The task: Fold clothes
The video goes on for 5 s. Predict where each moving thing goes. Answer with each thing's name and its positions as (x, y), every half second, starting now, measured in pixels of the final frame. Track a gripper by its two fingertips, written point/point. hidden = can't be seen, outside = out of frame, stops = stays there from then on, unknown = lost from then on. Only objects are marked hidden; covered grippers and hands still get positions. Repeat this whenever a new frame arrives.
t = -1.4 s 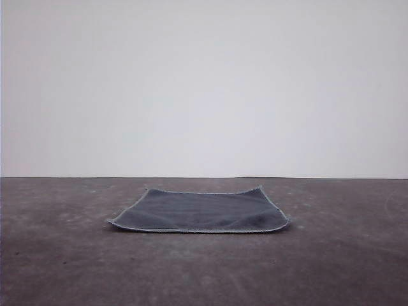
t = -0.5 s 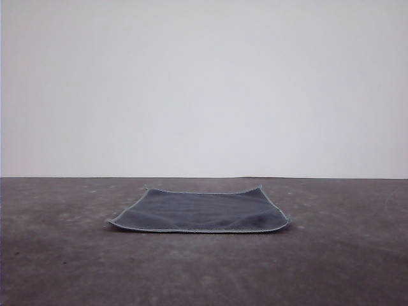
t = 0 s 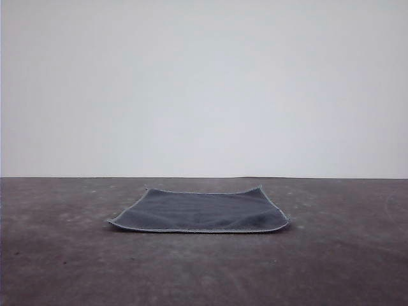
robot's left gripper: outside outside outside (46, 67)/(47, 67) (67, 104)/(69, 103) (63, 108)/(82, 94) (77, 107)/(95, 94) (120, 153)/(136, 142) (138, 180)/(153, 170) (152, 191)/(166, 180) (160, 194)/(174, 182)
robot's right gripper: outside outside outside (377, 59)/(377, 59) (359, 115)/(359, 115) (340, 107)/(373, 122) (320, 95)/(351, 110) (282, 141)/(309, 156) (253, 163)/(275, 179) (241, 178)/(263, 195) (235, 184)/(250, 196)

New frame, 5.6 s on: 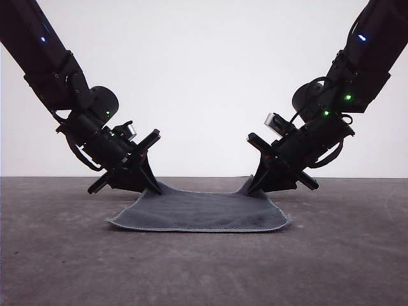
grey and purple cloth: (201, 210) (201, 207) (200, 204) (199, 199) (199, 195) (201, 198) (202, 204) (202, 210) stops
robot's left gripper: (162, 195)/(162, 195) (159, 188)/(159, 188) (159, 185)/(159, 185) (152, 178)/(153, 178) (145, 175)/(145, 174) (136, 178)/(137, 178) (134, 179)/(135, 179) (134, 179)/(135, 179) (124, 170)/(135, 160) (62, 144)/(75, 139) (48, 130)/(61, 125)
robot's right gripper: (247, 194)/(247, 194) (244, 185)/(244, 185) (245, 190)/(245, 190) (247, 192)/(247, 192) (257, 183)/(257, 183) (263, 185)/(263, 185) (261, 186)/(261, 186) (250, 170)/(278, 202) (260, 157)/(292, 192) (279, 115)/(313, 145) (328, 12)/(369, 31)

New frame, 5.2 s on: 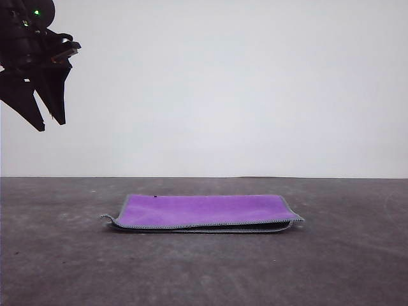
grey and purple cloth: (203, 213) (203, 213) (203, 213) (199, 212) (193, 209) (186, 205) (176, 200) (170, 199) (169, 201) stops
robot's right gripper: outside (322, 130)/(370, 155) (272, 185)/(314, 217) (247, 182)/(277, 215) (247, 188)/(247, 188) (193, 161)/(193, 161) (162, 181)/(162, 181) (144, 165)/(162, 189) (141, 160)/(158, 187) (126, 111)/(142, 146) (147, 81)/(160, 127)

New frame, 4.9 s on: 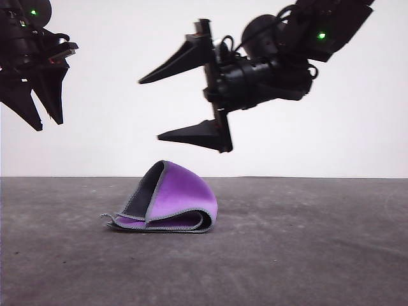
robot's left gripper: (45, 130)/(59, 125) (41, 129)/(59, 123) (32, 81)/(50, 74) (34, 75)/(50, 69) (38, 73)/(39, 73) outside/(0, 83) outside outside outside outside outside
robot's right gripper: (139, 87)/(152, 130) (207, 57)/(233, 89) (327, 62)/(360, 74) (352, 64)/(375, 71) (370, 70)/(371, 70) outside outside outside outside stops

